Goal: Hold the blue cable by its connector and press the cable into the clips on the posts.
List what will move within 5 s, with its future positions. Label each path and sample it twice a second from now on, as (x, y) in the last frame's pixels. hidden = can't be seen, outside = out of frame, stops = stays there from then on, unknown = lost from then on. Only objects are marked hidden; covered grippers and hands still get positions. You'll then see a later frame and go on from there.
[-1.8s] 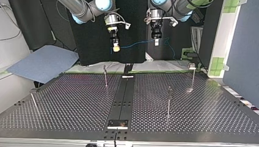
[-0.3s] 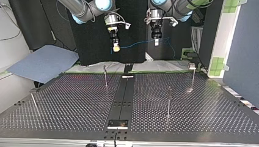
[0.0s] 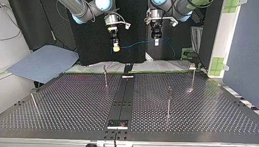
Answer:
blue cable: (151, 41) (151, 41) (151, 41) (151, 41) (151, 41) (151, 41) (151, 41) (152, 40) (154, 38) (155, 39) (156, 41)
robot's left gripper: (157, 45) (157, 45) (157, 45) (157, 45) (157, 45) (157, 45) (157, 45) (159, 45) (163, 40) (163, 40) (165, 41)
robot's right gripper: (117, 48) (117, 48) (117, 48) (117, 48) (117, 48) (117, 48) (117, 48) (117, 48) (118, 44) (119, 44) (124, 51)

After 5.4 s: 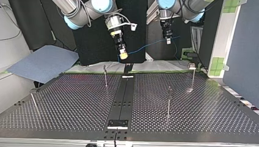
blue cable: (157, 42) (160, 47) (161, 51) (162, 55) (165, 56) (167, 58) (167, 64) (168, 70) (169, 76) (170, 84) (170, 87)
robot's left gripper: (169, 43) (175, 52) (175, 61) (176, 68) (180, 65) (184, 70) (187, 74) (186, 83) (184, 86) (184, 93) (188, 94)
robot's right gripper: (124, 55) (124, 56) (126, 59) (130, 63) (131, 68) (132, 75) (134, 82) (135, 89) (135, 91) (131, 94) (128, 95)

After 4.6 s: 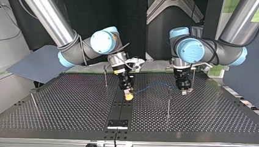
robot's left gripper: (184, 94) (187, 94) (185, 94) (187, 94) (186, 94) (185, 91) (182, 91) (182, 92) (186, 95) (185, 96) (183, 100)
robot's right gripper: (130, 94) (128, 95) (127, 94) (127, 94) (127, 94) (126, 95) (127, 92) (127, 92) (126, 92) (125, 95) (123, 97)

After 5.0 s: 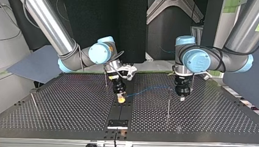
blue cable: (168, 86) (168, 89) (167, 91) (167, 93) (166, 91) stops
robot's left gripper: (183, 100) (183, 102) (184, 102) (186, 101) (184, 94) (185, 88) (175, 84) (174, 83) (172, 83) stops
robot's right gripper: (123, 97) (118, 99) stops

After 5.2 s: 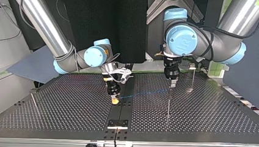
robot's left gripper: (172, 83) (167, 84) (163, 87) (161, 88) (161, 91) (160, 99) (163, 101) (161, 101) (160, 101) (157, 99) (151, 88)
robot's right gripper: (117, 98) (117, 98) (117, 98) (117, 98) (118, 97) (119, 97) (119, 96) (119, 96) (119, 96) (118, 93) (112, 87)

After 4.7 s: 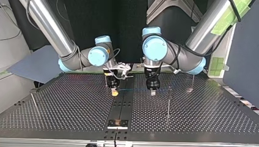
blue cable: (163, 90) (162, 87) (161, 84) (160, 83) (159, 82) (159, 80) (159, 79) (158, 80) (157, 82) (156, 83) (156, 85)
robot's left gripper: (153, 95) (148, 85) (142, 78) (136, 71) (130, 67) (125, 62) (125, 60) (124, 57) (119, 59) (119, 63) (116, 65)
robot's right gripper: (116, 90) (111, 85) (106, 77) (100, 72) (97, 65) (97, 59) (98, 56) (94, 57) (92, 58) (89, 59) (85, 61)

